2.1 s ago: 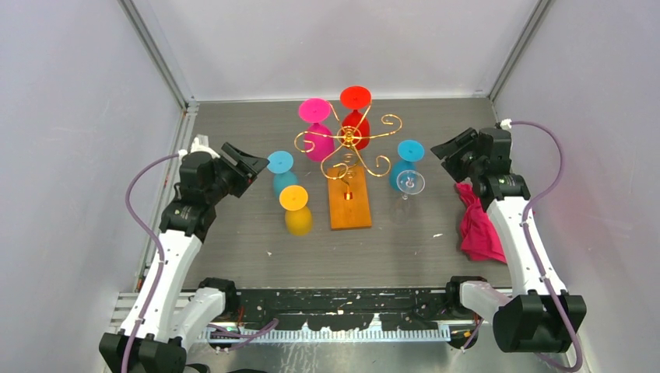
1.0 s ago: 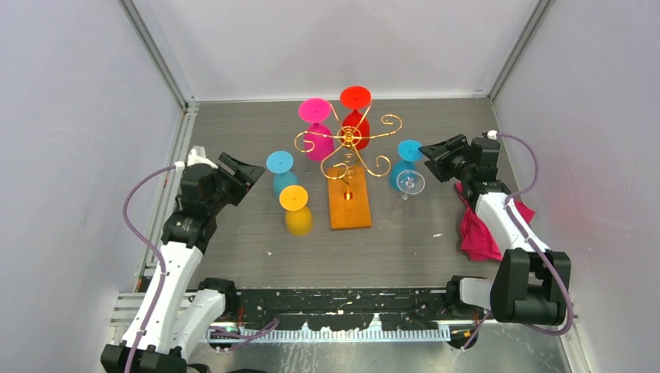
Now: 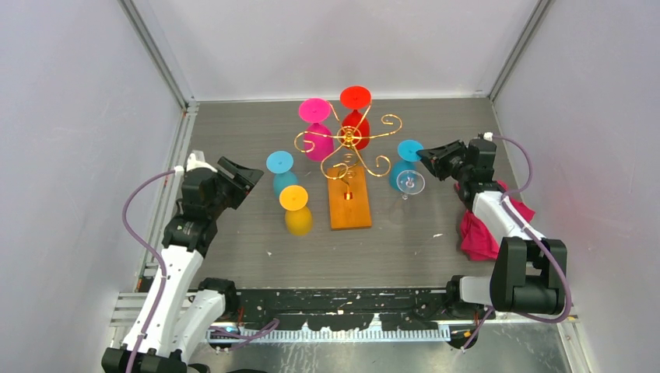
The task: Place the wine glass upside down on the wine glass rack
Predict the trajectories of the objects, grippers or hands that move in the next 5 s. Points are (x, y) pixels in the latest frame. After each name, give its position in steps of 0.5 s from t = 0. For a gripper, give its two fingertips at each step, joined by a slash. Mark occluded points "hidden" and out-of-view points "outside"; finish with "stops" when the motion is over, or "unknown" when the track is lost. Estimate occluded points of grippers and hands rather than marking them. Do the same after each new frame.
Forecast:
blue wine glass: (406, 166) (411, 165) (419, 152) (422, 127) (423, 106) (415, 99) (404, 102) (392, 107) (387, 115) (384, 123) (383, 128)
robot's right gripper: (419, 152)/(420, 156) (420, 151)/(420, 151) (427, 135)/(427, 135) (436, 104)/(436, 104) (435, 88)/(435, 88) (424, 82)/(424, 82) (412, 85)/(412, 85) (399, 90)/(399, 90) (393, 98)/(393, 98) (390, 106)/(390, 106) (389, 115)/(389, 115)

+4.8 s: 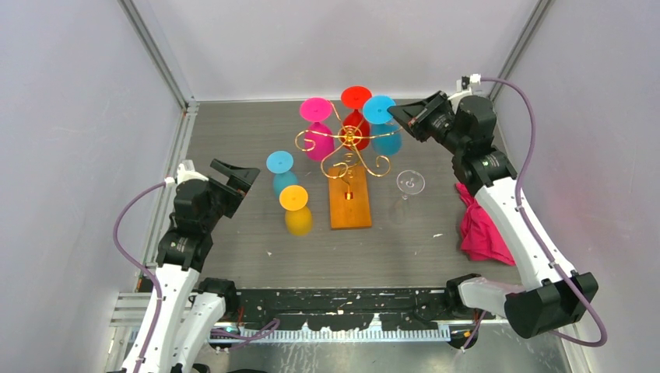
blue wine glass: (383, 126) (385, 133) (387, 136) (390, 139) (393, 137) (398, 135) (398, 132) (392, 132) (391, 133) stops
robot's left gripper: (243, 192)/(256, 169) (243, 192)/(256, 169) (245, 193)/(258, 170) (247, 192)/(260, 169) (247, 191)/(261, 169) (248, 191)/(262, 168) (249, 189)/(262, 166) (249, 187)/(263, 164) (250, 183)/(264, 160) (251, 182)/(264, 159) (255, 180)/(269, 158)
robot's right gripper: (390, 110)/(390, 110) (391, 118)/(391, 118) (394, 121)/(394, 121) (396, 124)/(396, 124) (401, 121)/(401, 121) (407, 119)/(407, 119) (408, 115)/(408, 115) (401, 115)/(401, 115) (398, 106)/(402, 113) (402, 112)/(406, 120) (413, 112)/(418, 121)

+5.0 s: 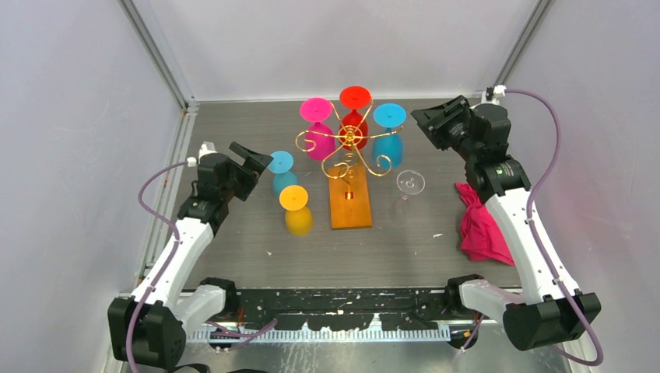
light blue wine glass: (283, 175) (283, 175) (283, 175) (283, 175) (278, 176) (276, 174) (267, 158) (258, 149) (253, 149) (256, 159) (265, 170)
robot's left gripper: (256, 180)/(270, 158) (266, 173)/(277, 154) (269, 166)/(276, 151) (273, 169)/(275, 163) (270, 166)/(272, 164) (270, 158)/(271, 157) (260, 144)/(260, 143) (251, 136)/(251, 135) (244, 136)/(244, 136) (245, 145)/(245, 145) (256, 157)/(256, 156)
robot's right gripper: (414, 112)/(420, 121) (423, 111)/(428, 120) (425, 110)/(430, 119) (425, 110)/(430, 119) (427, 113)/(432, 121) (429, 113)/(433, 121) (430, 112)/(435, 120) (431, 112)/(436, 120) (436, 113)/(441, 121) (439, 114)/(444, 122) (441, 119)/(446, 127)

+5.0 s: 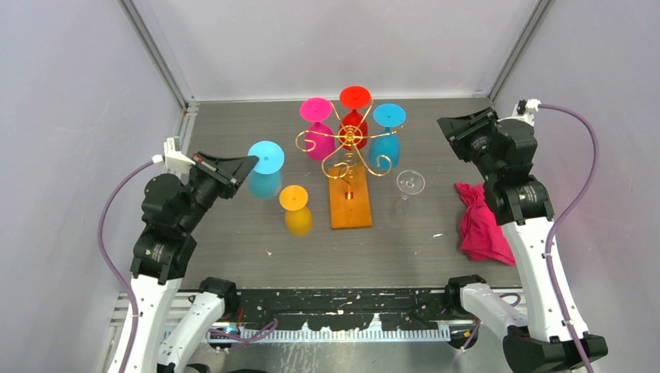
light blue wine glass: (265, 170) (274, 173) (282, 169) (297, 167) (311, 166) (320, 158) (320, 148) (310, 142) (304, 145) (304, 155) (308, 159)
robot's left gripper: (256, 157)/(256, 156) (263, 159)/(263, 159) (269, 155)/(269, 154) (283, 150)/(283, 150) (302, 150)/(302, 149) (310, 140)/(310, 139) (311, 133)/(311, 132) (302, 127)/(302, 126) (292, 130)/(292, 129) (290, 139)/(291, 138) (296, 144)/(296, 142)

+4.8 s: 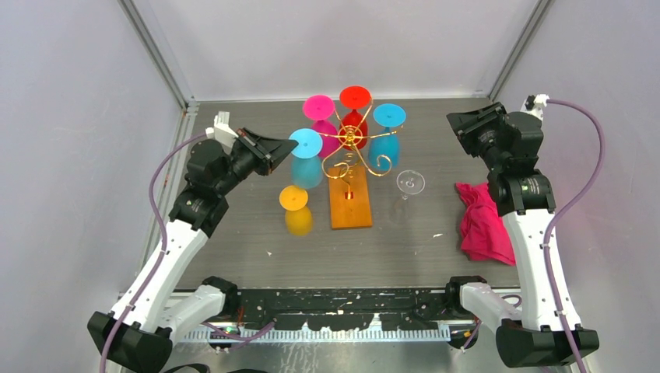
yellow wine glass: (296, 210) (296, 210) (296, 210) (296, 210) (296, 210) (296, 210) (296, 210) (290, 213) (275, 221) (279, 231) (288, 221)
robot's left gripper: (295, 142)/(295, 142) (295, 149)/(298, 141) (279, 163)/(284, 152) (264, 197)/(272, 185) (271, 219)/(278, 207) (277, 206)/(283, 196) (282, 196)/(284, 193) (279, 194)/(279, 193) (262, 203)/(262, 202) (268, 214)/(268, 213) (277, 203)/(277, 202)

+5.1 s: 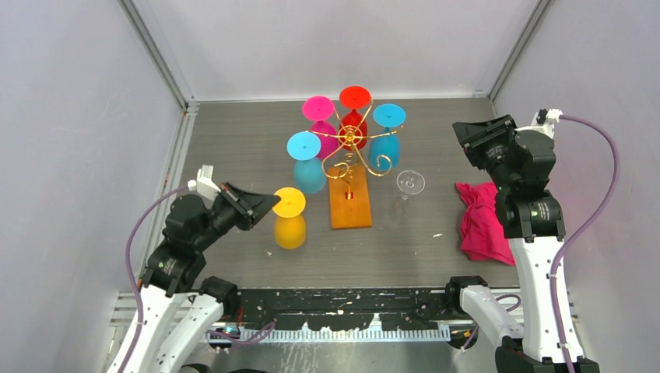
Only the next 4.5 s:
yellow wine glass: (290, 218) (304, 197) (325, 195) (349, 200) (359, 193) (361, 183) (352, 175) (345, 173) (344, 175) (350, 173)
robot's left gripper: (278, 197)/(279, 197) (294, 178)/(294, 178) (319, 176)/(319, 176) (343, 180)/(343, 179) (354, 174)/(354, 173) (355, 162)/(356, 161) (347, 155)/(348, 154) (338, 152)/(338, 152) (339, 155)/(340, 155) (346, 153)/(347, 153)

